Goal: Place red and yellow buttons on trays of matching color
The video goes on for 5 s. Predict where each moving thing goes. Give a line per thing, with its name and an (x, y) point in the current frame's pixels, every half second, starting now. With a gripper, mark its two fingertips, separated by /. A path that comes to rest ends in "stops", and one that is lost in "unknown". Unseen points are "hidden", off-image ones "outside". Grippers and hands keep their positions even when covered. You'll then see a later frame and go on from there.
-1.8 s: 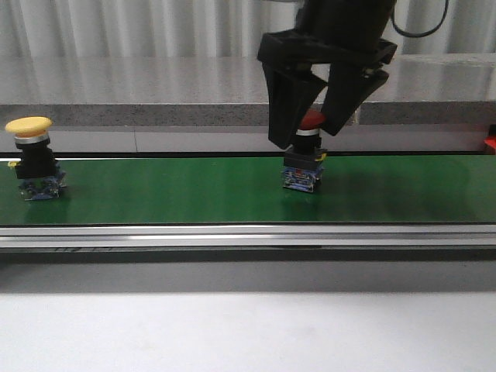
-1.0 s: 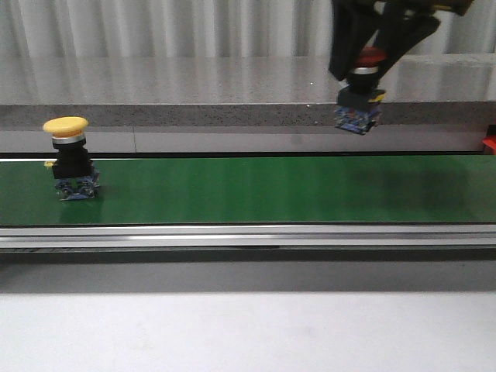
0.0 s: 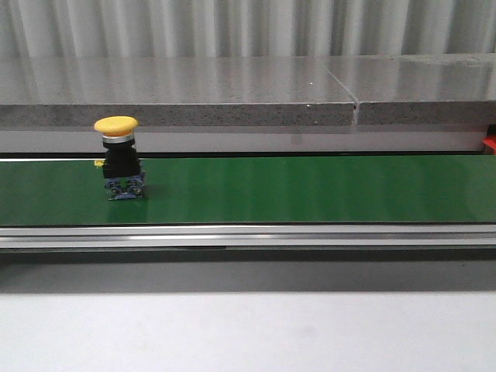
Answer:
yellow push button: (121, 158) (146, 158) (171, 157) (194, 157) (218, 157) (243, 157) (266, 157) (291, 156) (318, 156) (343, 156) (370, 155)
black gripper: outside outside outside outside outside outside outside outside (460, 39)/(491, 40) (422, 76)/(477, 77) (400, 155)/(458, 148)

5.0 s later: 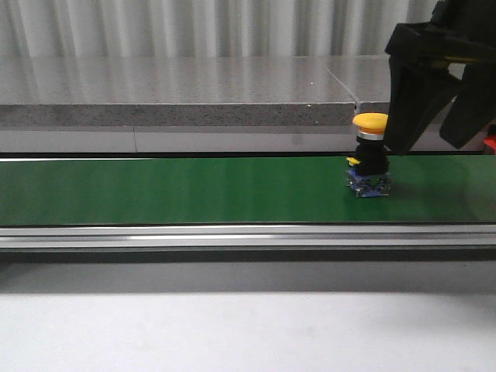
yellow push button: (370, 155) (394, 155) (403, 140) (457, 115) hidden hidden hidden hidden hidden hidden hidden
black gripper: (400, 155)/(458, 148) (384, 154)/(427, 147) (380, 137)/(415, 131) (446, 97)/(463, 93) outside outside outside outside outside outside outside

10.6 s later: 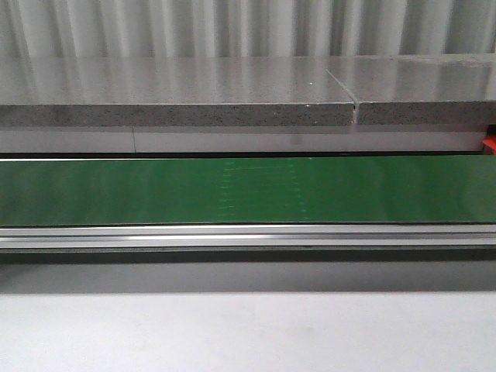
red push button: hidden hidden hidden hidden hidden (1, 162) (12, 161) (37, 160) (61, 160) (86, 160) (112, 159)

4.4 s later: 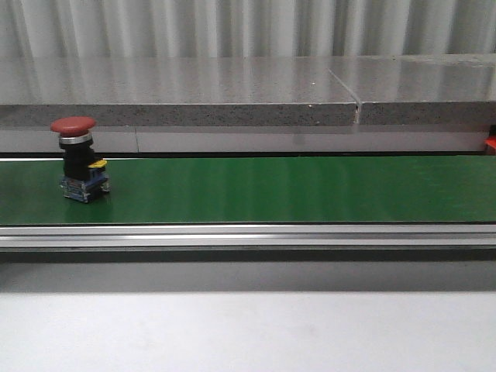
red push button: (81, 160) (106, 159) (132, 159) (159, 159) (185, 159) (210, 158) (233, 158) (257, 158) (281, 158) (296, 152) (305, 147)
yellow push button: hidden hidden hidden hidden hidden (8, 158) (24, 157) (46, 157) (69, 157) (95, 157) (122, 156)
black gripper: outside outside outside outside outside outside (487, 28)/(494, 27) (391, 56)/(449, 54) (300, 123)/(368, 114) (285, 140)/(331, 132) (284, 143)/(315, 135)

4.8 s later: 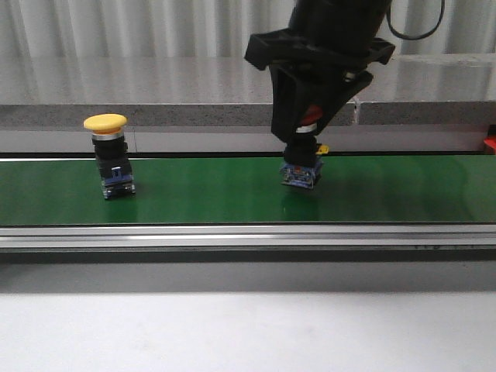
yellow push button: (112, 157) (137, 156) (161, 156) (185, 155) (209, 155) (233, 155) (259, 155) (285, 155) (311, 154) (336, 154) (362, 153)

